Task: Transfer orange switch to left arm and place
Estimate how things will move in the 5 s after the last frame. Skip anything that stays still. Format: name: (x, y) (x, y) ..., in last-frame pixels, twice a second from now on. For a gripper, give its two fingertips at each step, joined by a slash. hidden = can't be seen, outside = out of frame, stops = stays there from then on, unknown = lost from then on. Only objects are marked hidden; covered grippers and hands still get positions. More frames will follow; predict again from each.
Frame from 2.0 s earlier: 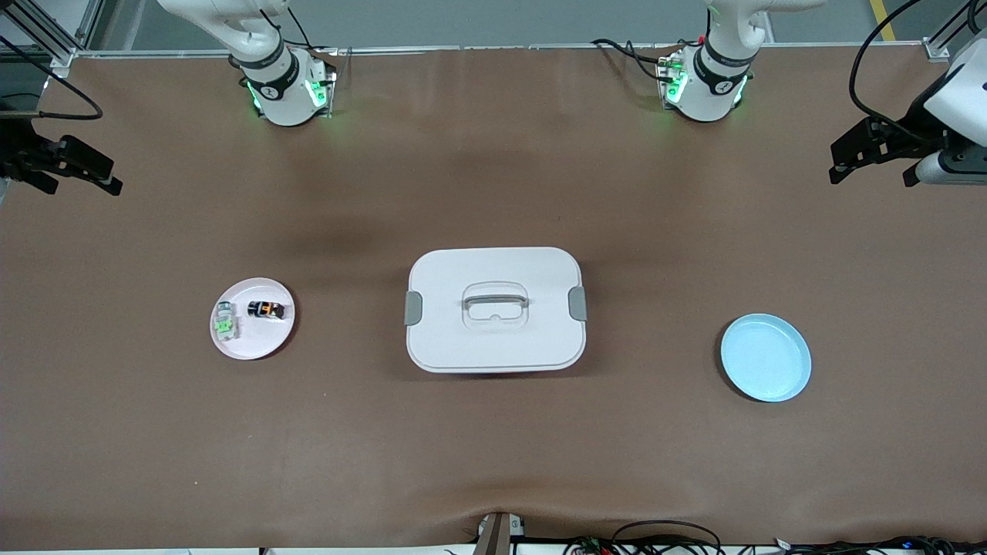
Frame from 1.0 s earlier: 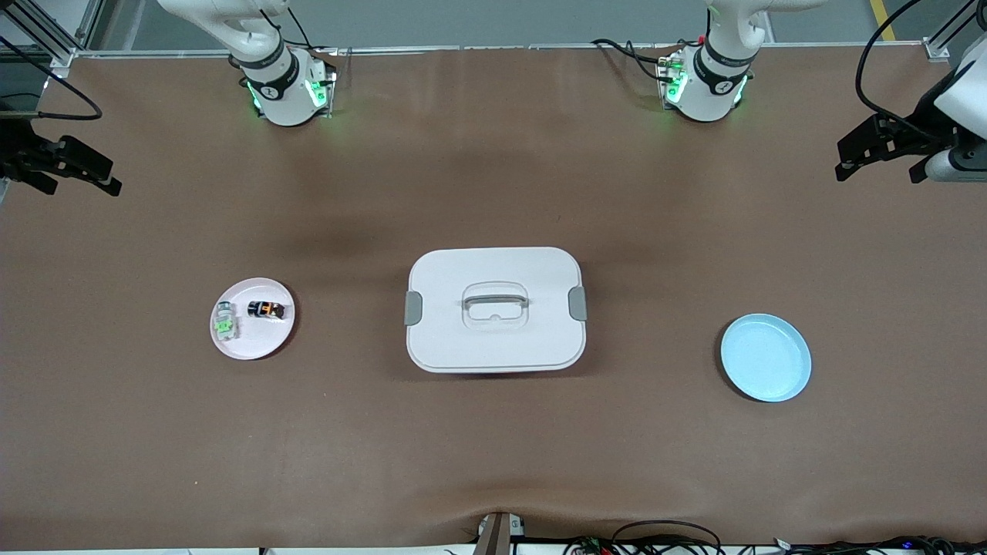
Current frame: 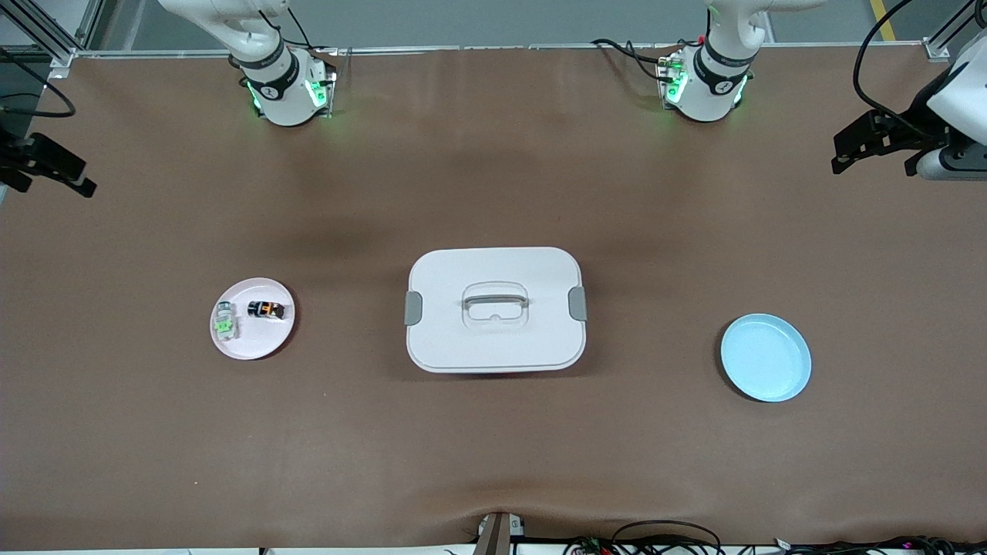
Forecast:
robot's right gripper: (32, 188)/(92, 192) (37, 197)/(96, 202) (103, 233)/(156, 236) (155, 254)/(203, 257) (181, 272)/(226, 274) (195, 295)/(238, 298) (211, 307)/(252, 310) (232, 311)/(271, 314) (240, 314)/(278, 317) stops

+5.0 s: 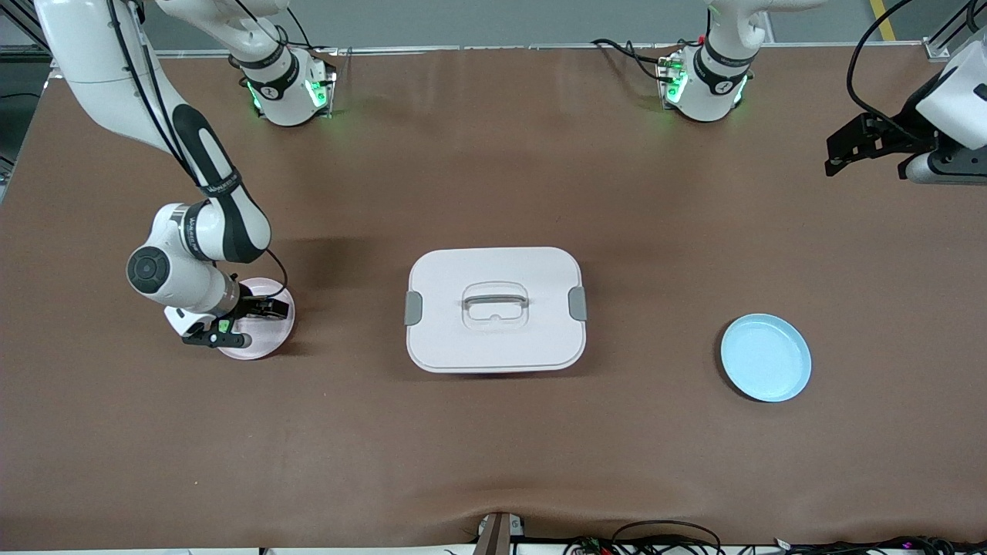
orange and black switch: (267, 310) (267, 310) (266, 310) (265, 310) (268, 299) (288, 295) (350, 287) (405, 275) (455, 276) (503, 272) (540, 248)
robot's left gripper: (828, 171)/(894, 174) (828, 171)/(894, 174) (828, 171)/(894, 173) (828, 171)/(894, 173) (828, 171)/(894, 173) (827, 171)/(893, 173) (798, 168)/(863, 170) (720, 154)/(779, 153) (652, 156)/(708, 154) (585, 178)/(633, 175) (574, 188)/(616, 187)
robot's right gripper: (244, 312)/(282, 314) (244, 312)/(282, 314) (250, 313)/(279, 314) (250, 315)/(278, 316) (255, 301)/(283, 303) (276, 294)/(302, 299) (336, 280)/(363, 294) (387, 262)/(411, 283) (452, 259)/(467, 292) (503, 253)/(515, 287) (532, 227)/(543, 262)

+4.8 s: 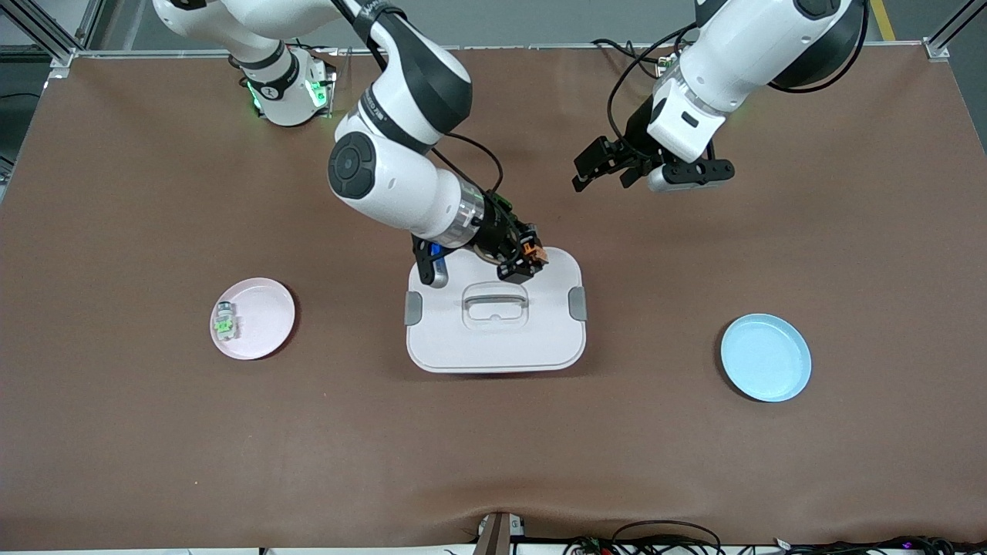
orange and black switch: (532, 254) (552, 238) (578, 228) (580, 228) (585, 228) (590, 230) (595, 233) (601, 236) (641, 253) (684, 272) (729, 299)
robot's left gripper: (578, 186)/(621, 183) (577, 192)/(613, 196) (582, 206)/(614, 210) (580, 209)/(607, 212) (586, 212)/(612, 216) (586, 217)/(610, 221) (582, 222)/(603, 225) (584, 225)/(596, 226) (610, 235)/(623, 237) (672, 260)/(687, 265) (721, 287)/(737, 299)
robot's right gripper: (525, 234)/(536, 269) (546, 216)/(558, 251) (571, 204)/(582, 240) (574, 206)/(585, 244) (581, 205)/(591, 242) (587, 206)/(596, 244) (592, 209)/(598, 247) (594, 209)/(599, 248) (600, 205)/(607, 251) (600, 199)/(608, 250) (586, 207)/(599, 255)

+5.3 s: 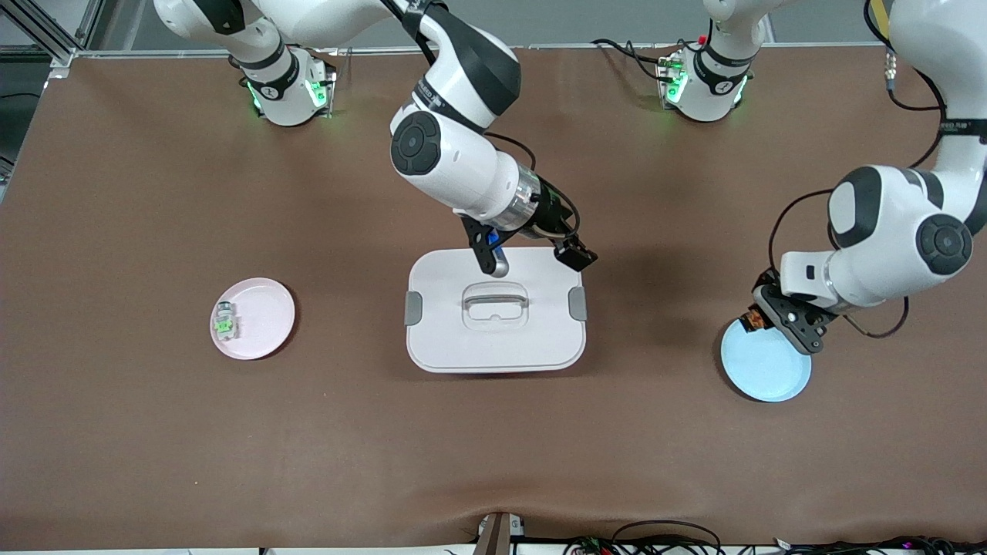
orange and black switch: (754, 319) (767, 336) (763, 343) (762, 349) stops
robot's left gripper: (752, 307)/(765, 323) (771, 329)/(778, 347) (769, 335)/(772, 353) (764, 340)/(766, 358) (784, 333)/(796, 374) (815, 313)/(852, 353) (834, 292)/(886, 321) (812, 278)/(873, 289) (813, 266)/(875, 263) (802, 224)/(869, 220) (807, 194)/(871, 193)
robot's right gripper: (569, 217)/(592, 258) (522, 247)/(552, 282) (431, 272)/(475, 296) (296, 301)/(351, 307) (163, 318)/(221, 314) (74, 308)/(131, 308) (52, 306)/(114, 306) (58, 307)/(121, 307) (53, 304)/(115, 309) (10, 279)/(79, 285) (11, 255)/(77, 269)

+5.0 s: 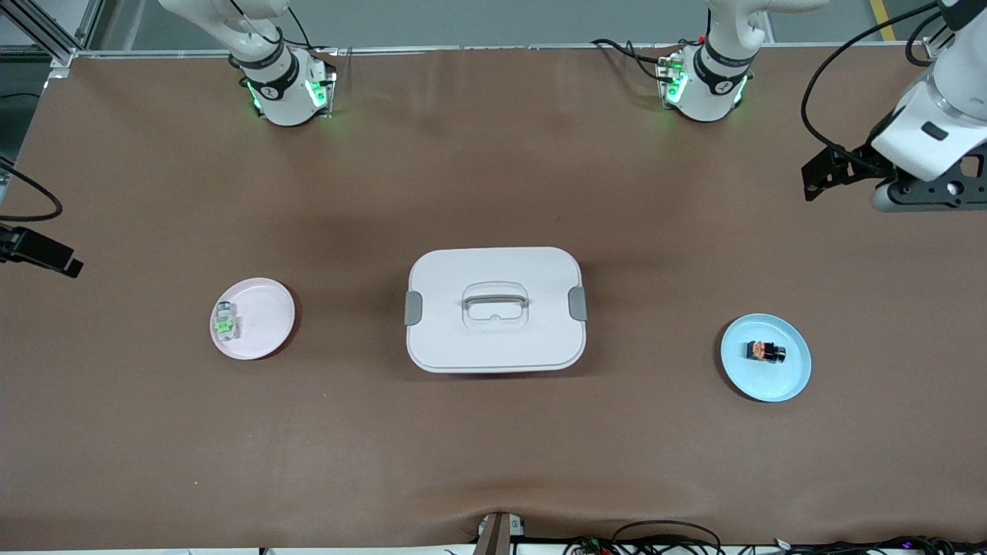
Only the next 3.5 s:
robot's left gripper: (808, 197)/(873, 196) (809, 185)/(873, 186) (831, 181)/(896, 181) stops
robot's right gripper: (13, 257)/(78, 271) (15, 237)/(81, 251) (30, 220)/(94, 233) (39, 215)/(101, 228) (40, 216)/(101, 228) (45, 202)/(104, 215) (46, 204)/(104, 217) (51, 196)/(108, 209)

